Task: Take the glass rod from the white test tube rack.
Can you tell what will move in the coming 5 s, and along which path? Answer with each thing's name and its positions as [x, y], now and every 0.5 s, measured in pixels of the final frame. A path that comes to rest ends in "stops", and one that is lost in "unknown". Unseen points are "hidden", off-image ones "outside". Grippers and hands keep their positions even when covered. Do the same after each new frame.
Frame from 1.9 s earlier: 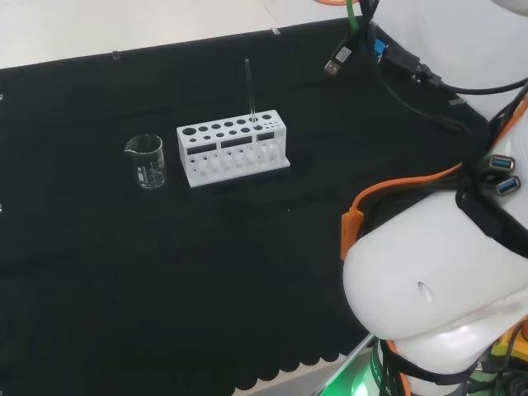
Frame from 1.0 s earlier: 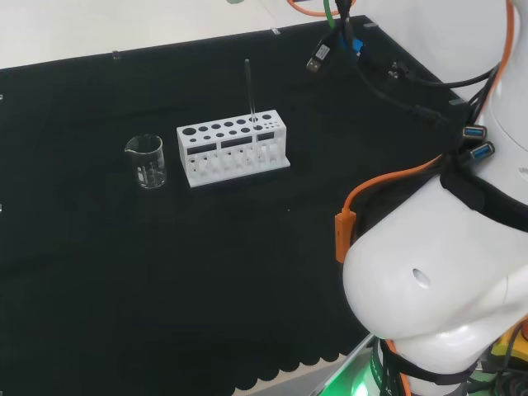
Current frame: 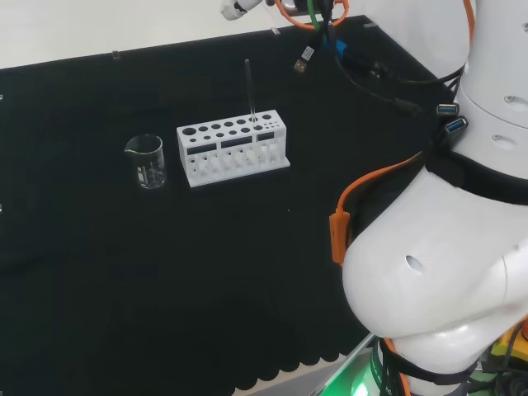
robot's hand: outside [233, 9] [230, 22] [229, 36] [227, 43] [226, 49] [225, 60] [232, 77] [230, 80] [235, 82] [250, 79]

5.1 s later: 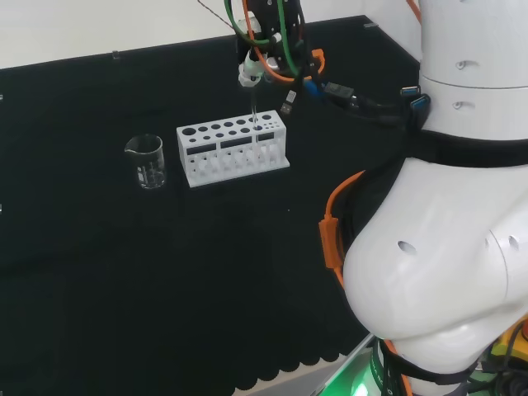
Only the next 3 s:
clear glass rod: [254, 110] [253, 109] [255, 103] [256, 98] [256, 90] [254, 80] [252, 71]
robot's hand: [249, 79] [244, 75] [253, 73] [255, 65] [256, 55] [250, 44] [252, 32]

